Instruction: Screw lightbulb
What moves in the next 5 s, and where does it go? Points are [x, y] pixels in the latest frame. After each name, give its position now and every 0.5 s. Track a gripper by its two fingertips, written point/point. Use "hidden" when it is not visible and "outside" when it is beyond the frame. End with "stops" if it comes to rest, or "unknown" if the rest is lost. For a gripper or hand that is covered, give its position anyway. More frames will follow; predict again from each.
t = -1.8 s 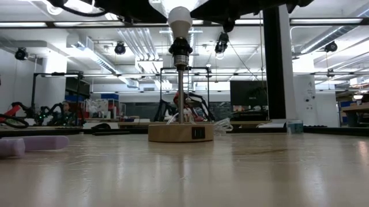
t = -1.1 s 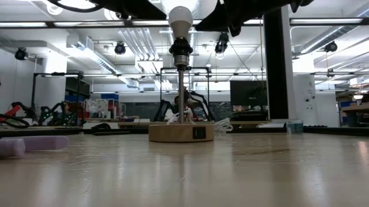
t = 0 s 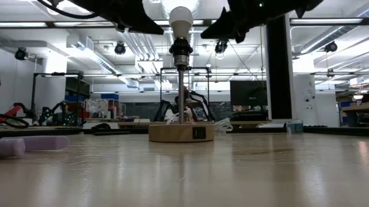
robot's left gripper: [163, 32]/[163, 32] [168, 34]/[168, 34] [173, 34]/[173, 34] [173, 33]/[173, 33] [173, 35]/[173, 35] [173, 36]/[173, 36] [173, 36]/[173, 36] [172, 37]/[172, 37] [170, 40]/[170, 40] [170, 33]/[170, 33] [175, 31]/[175, 31]
robot's right gripper: [202, 35]/[202, 35] [194, 31]/[196, 36] [191, 22]/[196, 32] [183, 30]/[189, 39] [174, 31]/[181, 39] [174, 28]/[179, 35] [175, 30]/[179, 35] [175, 29]/[179, 35] [175, 36]/[181, 42] [190, 36]/[195, 43] [192, 29]/[196, 34]

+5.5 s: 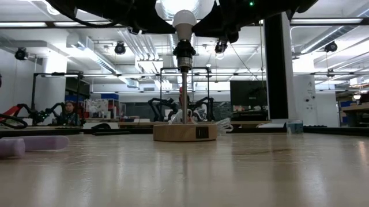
robot's left gripper: [175, 31]/[175, 31] [171, 35]/[171, 35] [174, 33]/[174, 33] [175, 32]/[175, 32] [174, 33]/[174, 33] [172, 37]/[172, 37] [173, 33]/[173, 33] [175, 32]/[175, 32] [176, 28]/[176, 28] [170, 37]/[170, 37] [175, 33]/[175, 33]
robot's right gripper: [193, 30]/[196, 34] [196, 35]/[199, 38] [182, 30]/[187, 37] [179, 36]/[184, 43] [179, 36]/[182, 40] [180, 38]/[183, 43] [189, 37]/[193, 44] [189, 31]/[192, 36] [191, 34]/[193, 37] [190, 32]/[192, 36] [183, 25]/[186, 34]

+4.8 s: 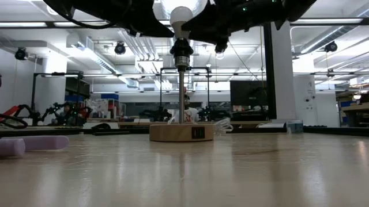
white light bulb: [182, 25] [183, 24] [182, 25] [181, 25] [183, 21] [222, 68] [259, 109] [298, 124] [305, 126] stops
robot's left gripper: [173, 35]/[173, 35] [176, 31]/[176, 31] [176, 31]/[176, 31] [175, 32]/[175, 32] [173, 35]/[173, 35] [168, 25]/[168, 25] [168, 23]/[168, 23] [166, 31]/[166, 31] stops
robot's right gripper: [183, 28]/[186, 35] [183, 25]/[186, 33] [178, 31]/[182, 38] [179, 31]/[181, 35] [181, 27]/[184, 32] [216, 58]/[219, 61] [262, 118]/[263, 118] [316, 136]/[308, 136] [321, 136]/[308, 135] [320, 135]/[306, 134] [322, 132]/[303, 131]

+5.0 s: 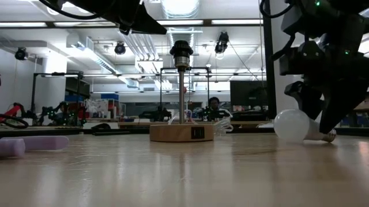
robot's left gripper: [166, 32]/[166, 32] [166, 33]/[166, 33] [163, 16]/[163, 16] outside [106, 14]/[106, 14] [94, 12]/[94, 12] [100, 32]/[100, 32] [98, 39]/[98, 39] [78, 56]/[78, 56] [71, 60]/[71, 60] [76, 65]/[76, 65]
robot's right gripper: [322, 132]/[303, 131] [320, 121]/[302, 121] [333, 109]/[312, 110] [237, 26]/[233, 31] [246, 23]/[243, 29] [265, 20]/[263, 27] [270, 31]/[267, 37] [271, 43]/[269, 49] [271, 42]/[269, 48] [271, 46]/[269, 50] [295, 3]/[288, 10]

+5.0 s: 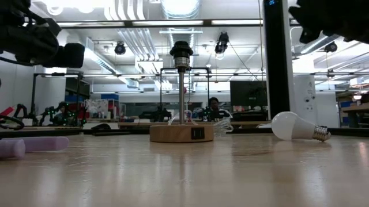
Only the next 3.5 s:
robot's left gripper: [76, 65]/[76, 65] [82, 72]/[82, 72] [85, 79]/[85, 79] [86, 81]/[86, 81] stops
robot's right gripper: [295, 3]/[288, 10] [305, 0]/[297, 7] [302, 5]/[294, 12] stops

